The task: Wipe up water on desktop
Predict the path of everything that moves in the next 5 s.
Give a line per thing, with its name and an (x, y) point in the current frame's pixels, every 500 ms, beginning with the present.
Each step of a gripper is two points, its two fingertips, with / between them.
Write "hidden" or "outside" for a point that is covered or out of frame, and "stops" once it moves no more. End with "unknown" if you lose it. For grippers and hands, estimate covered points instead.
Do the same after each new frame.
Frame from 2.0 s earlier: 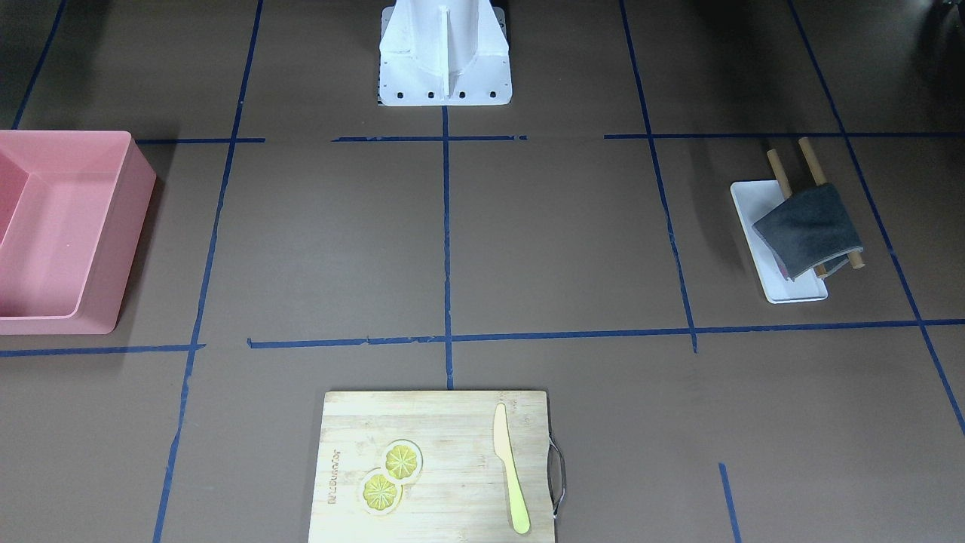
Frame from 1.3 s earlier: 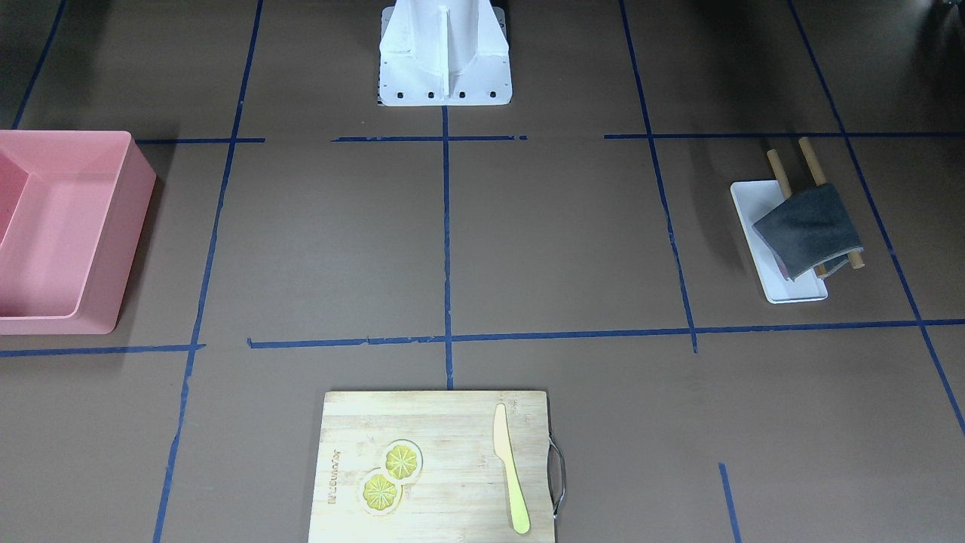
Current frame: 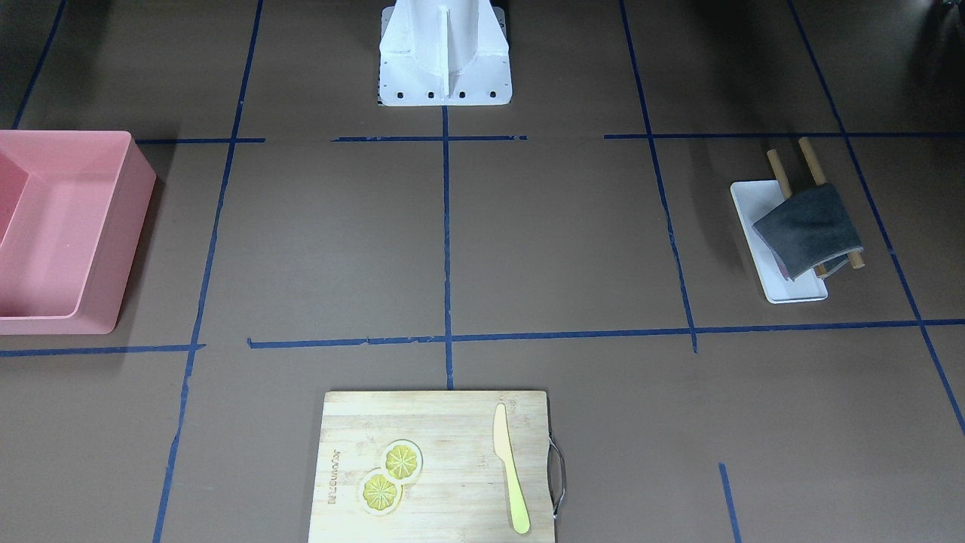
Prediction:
robot's left gripper: outside outside/(943, 177) (936, 195)/(888, 193) (899, 204)/(854, 202) (883, 210)/(840, 207) (864, 210)/(842, 209) (851, 203)/(842, 202) (851, 201)/(842, 200) (852, 202)/(843, 201) (856, 204)/(842, 203) (860, 204)/(845, 203)

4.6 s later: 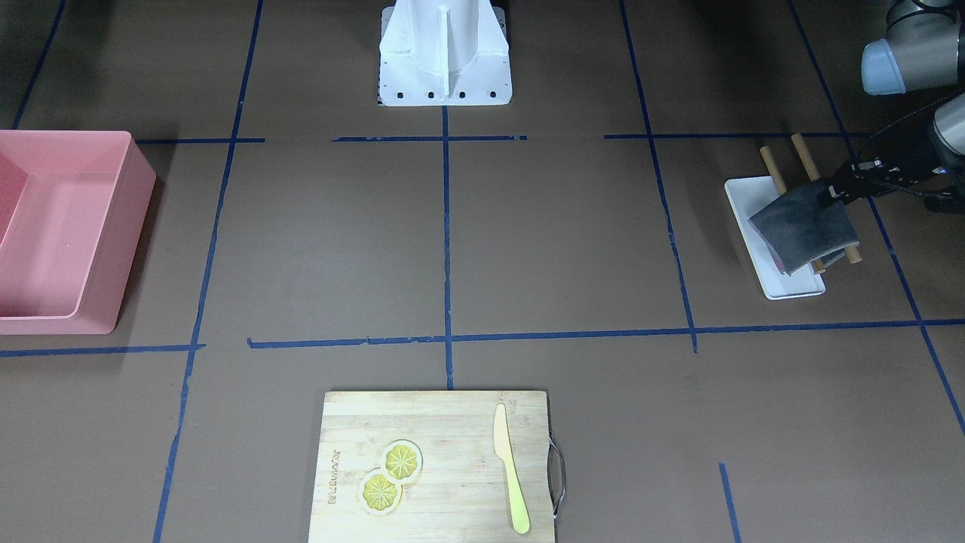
gray cloth: (804, 226) (805, 227) (807, 228) (807, 228) (807, 228) (808, 227) (811, 225) (816, 216) (823, 200) (826, 185) (749, 182)
robot's left gripper: (856, 204)/(842, 203) (864, 205)/(849, 204) (871, 206)/(856, 205) (870, 207)/(855, 206) (869, 207)/(854, 206) (863, 207)/(858, 207) (865, 205)/(864, 205) (888, 200)/(888, 200) (898, 179)/(897, 179) (879, 152)/(879, 152) (765, 147)/(764, 147)

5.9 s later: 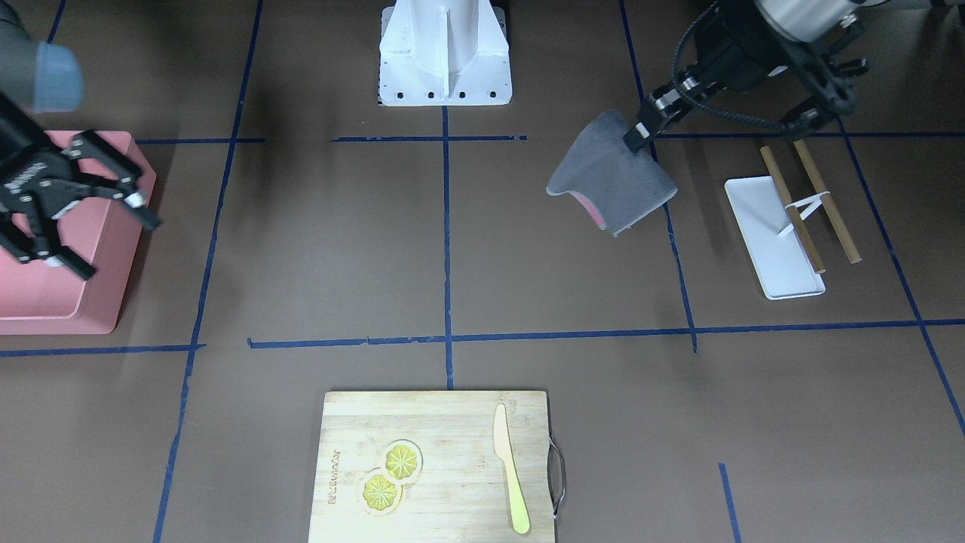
gray cloth: (612, 175) (579, 193) (543, 204) (501, 201) (459, 198) (447, 192) (442, 186) (445, 190) (447, 190) (445, 188) (436, 185)
robot's left gripper: (642, 144)/(641, 145) (594, 166)/(593, 166) (543, 192)/(542, 193) (490, 192)/(489, 193) (466, 179)/(466, 179) (453, 168)/(452, 168) (448, 161)/(447, 162) (449, 162)/(448, 162) (449, 161)/(448, 162) (464, 152)/(437, 166) (500, 151)/(457, 174)
robot's right gripper: (138, 235)/(76, 281) (295, 193)/(237, 248) (385, 161)/(332, 217) (416, 151)/(368, 203) (448, 150)/(399, 197) (450, 153)/(401, 199) (452, 155)/(404, 199) (446, 172)/(425, 191) (440, 176)/(437, 178) (441, 174)/(438, 177) (421, 169)/(418, 172)

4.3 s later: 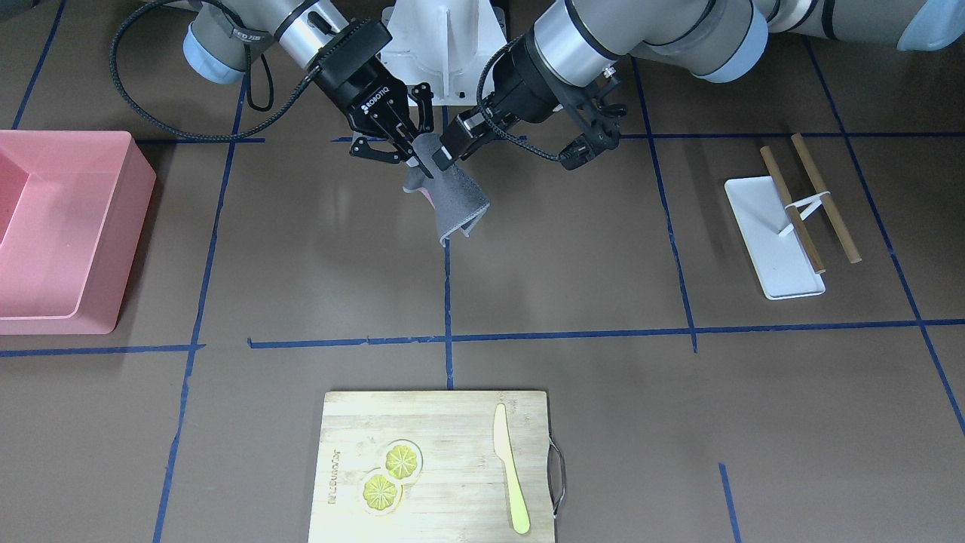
gray cloth: (448, 189) (439, 186) (412, 189) (346, 203) (280, 217) (264, 238) (265, 256) (296, 237) (309, 225) (295, 241) (278, 262)
robot's left gripper: (456, 157)/(442, 164) (484, 146)/(441, 168) (564, 157)/(525, 182) (662, 147)/(631, 168) (777, 134)/(753, 144) (931, 148)/(903, 148) outside/(937, 156) stops
robot's right gripper: (441, 174)/(438, 177) (435, 172)/(433, 175) (375, 175)/(371, 177) (322, 193)/(318, 195) (266, 206)/(262, 207) (250, 231)/(247, 232) (268, 241)/(265, 242) (304, 216)/(302, 218) (335, 188)/(332, 190) (344, 174)/(342, 176) (307, 217)/(304, 219)

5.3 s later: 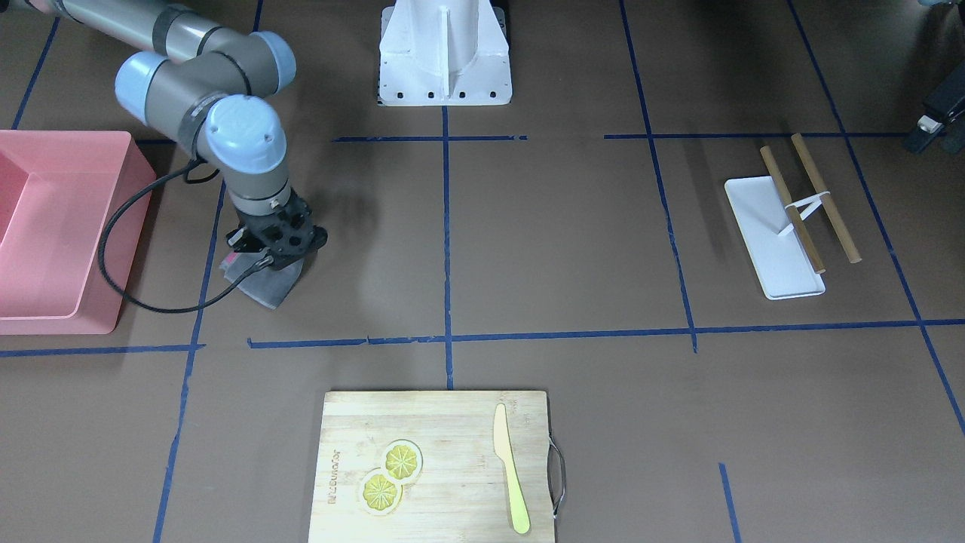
gray cloth: (267, 275) (274, 289) (302, 260) (334, 224) (331, 203) (264, 205) (132, 218) (13, 225) (34, 228) (55, 230) (66, 231)
robot's left gripper: outside/(939, 150) outside/(939, 148) outside/(939, 149) outside/(939, 148) outside/(939, 147) outside/(940, 147) outside outside stops
robot's right gripper: (280, 250)/(277, 251) (282, 269)/(279, 270) (313, 245)/(310, 247) (347, 200)/(344, 201) (346, 176)/(343, 177) (256, 184)/(252, 186) (86, 194)/(81, 195) outside outside outside (2, 176)/outside

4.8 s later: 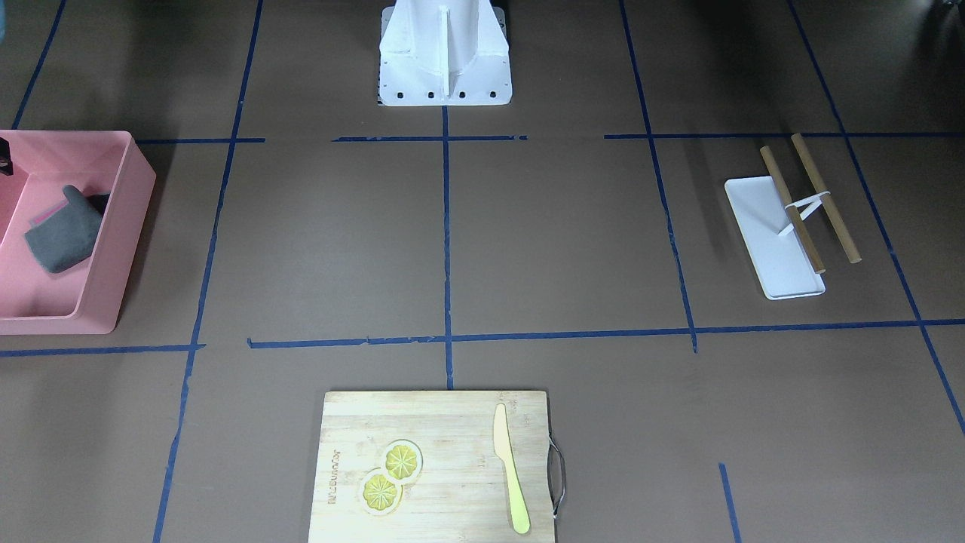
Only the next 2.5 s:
robot's right gripper: (7, 172)/outside outside outside outside outside outside

